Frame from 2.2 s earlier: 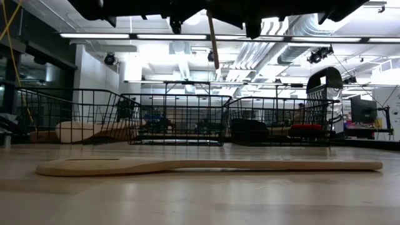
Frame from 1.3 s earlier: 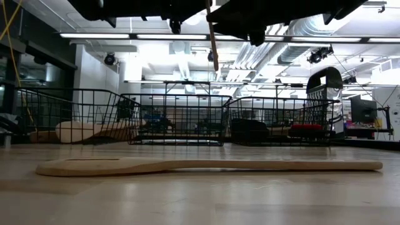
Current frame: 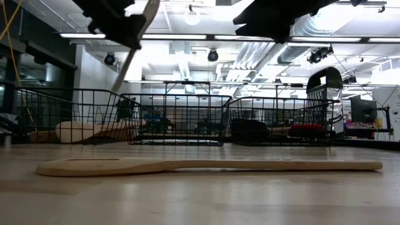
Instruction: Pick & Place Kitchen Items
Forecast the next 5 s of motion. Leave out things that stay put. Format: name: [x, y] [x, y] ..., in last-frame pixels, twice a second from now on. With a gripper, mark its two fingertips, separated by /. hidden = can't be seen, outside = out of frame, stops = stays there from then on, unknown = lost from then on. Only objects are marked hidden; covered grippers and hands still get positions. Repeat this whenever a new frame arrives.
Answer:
wooden fork: [136, 44] [108, 58] [94, 80] [86, 97] [86, 104] [87, 104] [83, 105] [86, 119] [88, 122] stops
robot's left gripper: [137, 46]/[141, 47] [106, 59]/[111, 60] [94, 81]/[99, 83] [90, 96]/[94, 97] [90, 102]/[94, 104] [89, 102]/[94, 105] [88, 103]/[93, 105] [86, 102]/[94, 106] [85, 93]/[95, 98] [102, 78]/[112, 77] [123, 48]/[130, 43]

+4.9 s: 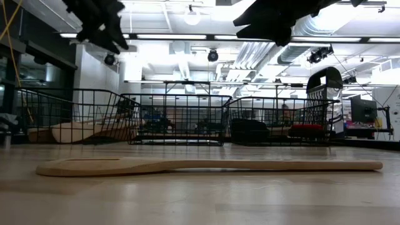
robot's left gripper: [120, 54]/[128, 50] [135, 34]/[140, 27] [148, 26]/[151, 16] [151, 26]/[153, 14] [151, 26]/[153, 14] [150, 27]/[152, 15] [146, 32]/[148, 21] [151, 26]/[155, 14] stops
robot's right gripper: [234, 25]/[237, 36] [235, 25]/[237, 37] [236, 28]/[238, 40] [248, 30]/[247, 42] [252, 14]/[248, 29] [253, 18]/[246, 34] [299, 45]/[281, 68] [361, 121]/[330, 132] [361, 149]/[335, 149] [383, 177]/[349, 170] [372, 178]/[346, 171]

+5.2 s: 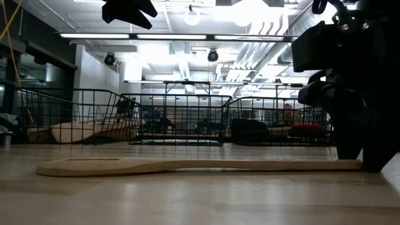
slotted wooden spoon: [200, 166] [204, 164] [214, 160] [238, 148] [253, 130] [253, 102] [252, 84] [251, 84] [255, 82] [266, 81] [268, 77]
robot's right gripper: [367, 177]/[348, 171] [370, 178]/[359, 174] [378, 175]/[366, 172] [389, 144]/[378, 144] [399, 133]/[388, 132] [382, 111]/[373, 111] [379, 97]/[371, 98] [373, 97]/[366, 97] [364, 102]/[358, 102] [368, 108]/[362, 108] [356, 99]/[352, 99]

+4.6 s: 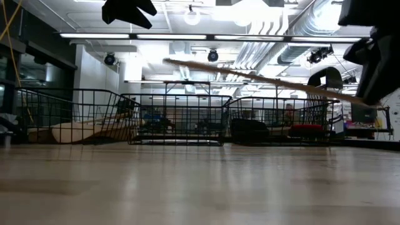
slotted wooden spoon: [269, 81] [268, 73] [270, 44] [274, 29] [277, 13] [276, 0] [258, 0] [255, 0] [247, 1] [220, 5] [173, 11]
robot's left gripper: [151, 27]/[156, 15] [151, 27]/[156, 15] [151, 27]/[156, 14] [155, 27]/[160, 14] [186, 24]/[191, 11] outside outside outside outside outside [177, 1]/outside
robot's right gripper: [366, 104]/[361, 104] [355, 99]/[352, 99] [355, 75]/[351, 76] [347, 78]/[345, 78] [328, 53]/[327, 55] [309, 32]/[307, 35] [281, 24]/[279, 28] [279, 32]/[278, 36] [285, 36]/[280, 47] [301, 40]/[294, 54] [294, 59]/[294, 67]

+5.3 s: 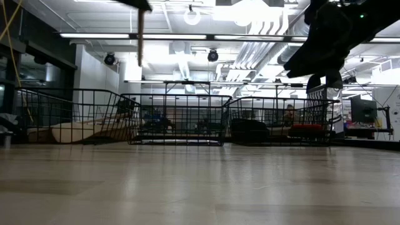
slotted wooden spoon: [141, 13] [118, 46] [99, 68] [91, 84] [86, 98] [78, 115] [75, 123] stops
robot's left gripper: [148, 10]/[151, 10] [120, 53]/[124, 54] [100, 74]/[104, 75] [94, 85]/[98, 87] [90, 97]/[93, 99] [84, 95]/[94, 101] [104, 68]/[115, 70] [110, 66]/[115, 61] [94, 59]/[93, 49] [100, 64]/[97, 55] [104, 70]/[103, 62]
robot's right gripper: [285, 69]/[288, 76] [279, 76]/[283, 84] [277, 73]/[282, 82] [278, 70]/[282, 79] [278, 70]/[282, 79] [283, 52]/[286, 65] [288, 30]/[289, 45] [296, 12]/[286, 33] [295, 24]/[287, 43] [301, 30]/[295, 47] [299, 52]/[295, 66]

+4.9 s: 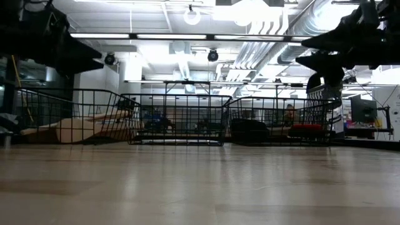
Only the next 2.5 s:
robot's left gripper: [104, 66]/[103, 57] [105, 73]/[102, 65] [103, 70]/[94, 62] [104, 69]/[97, 61] stops
robot's right gripper: [301, 45]/[295, 60] [298, 60]/[295, 73] stops

